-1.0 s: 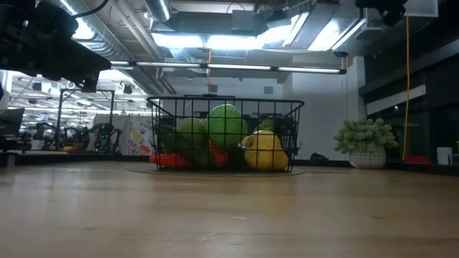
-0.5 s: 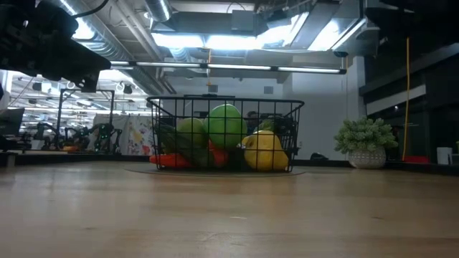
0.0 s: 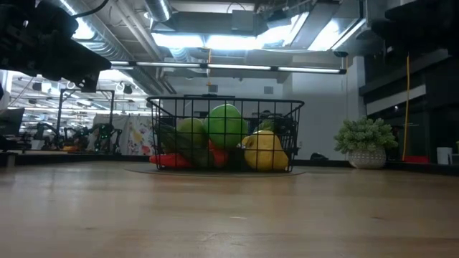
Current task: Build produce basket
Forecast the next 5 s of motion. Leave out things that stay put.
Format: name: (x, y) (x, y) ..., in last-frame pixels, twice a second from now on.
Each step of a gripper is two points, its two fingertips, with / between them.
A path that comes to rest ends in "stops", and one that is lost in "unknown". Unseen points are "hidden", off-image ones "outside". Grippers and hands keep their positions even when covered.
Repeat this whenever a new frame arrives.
robot's right gripper: (385, 23)/(373, 33) (387, 40)/(375, 48) (386, 53)/(374, 60) stops

